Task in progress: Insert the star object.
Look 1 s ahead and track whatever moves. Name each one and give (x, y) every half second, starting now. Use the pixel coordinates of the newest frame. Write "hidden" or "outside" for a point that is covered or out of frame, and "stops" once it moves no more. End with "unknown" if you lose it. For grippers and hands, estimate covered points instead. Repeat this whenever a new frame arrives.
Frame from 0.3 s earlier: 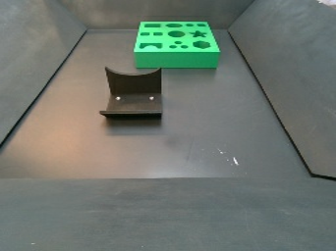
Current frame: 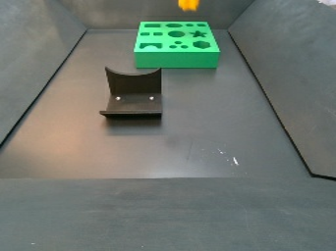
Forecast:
yellow star-shaped peg: (188, 5) (201, 13) (202, 18)

